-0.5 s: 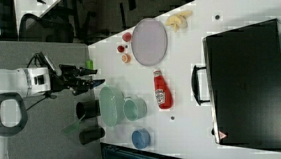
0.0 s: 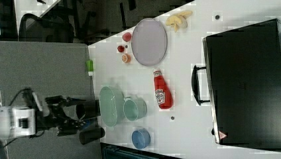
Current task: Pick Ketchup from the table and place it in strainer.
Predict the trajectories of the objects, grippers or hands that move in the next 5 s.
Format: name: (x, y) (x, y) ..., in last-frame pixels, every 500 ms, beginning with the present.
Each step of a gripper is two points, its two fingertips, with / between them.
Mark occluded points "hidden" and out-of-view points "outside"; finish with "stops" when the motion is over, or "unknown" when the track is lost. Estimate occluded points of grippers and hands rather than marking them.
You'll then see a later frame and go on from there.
red ketchup bottle: (162, 91) (162, 91) (162, 91) (162, 91) (162, 91) (161, 91) (157, 91) (153, 91) (133, 98) (119, 104) (105, 109)
black two-finger gripper: (86, 101)/(92, 122) (106, 99)/(108, 112) (126, 97)/(124, 101) (142, 95)/(138, 95) (157, 94)/(154, 95) (163, 94)/(160, 95) (161, 95)/(158, 95) (159, 95)/(156, 95) (138, 102)/(135, 102) (124, 108)/(120, 108) (109, 114)/(106, 114)

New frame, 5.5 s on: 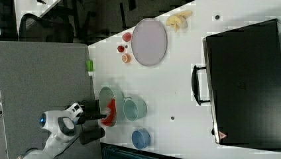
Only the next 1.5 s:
black two-finger gripper: (107, 116)/(103, 116) (102, 114)/(105, 111) (98, 102)/(105, 104) (94, 85)/(104, 97)

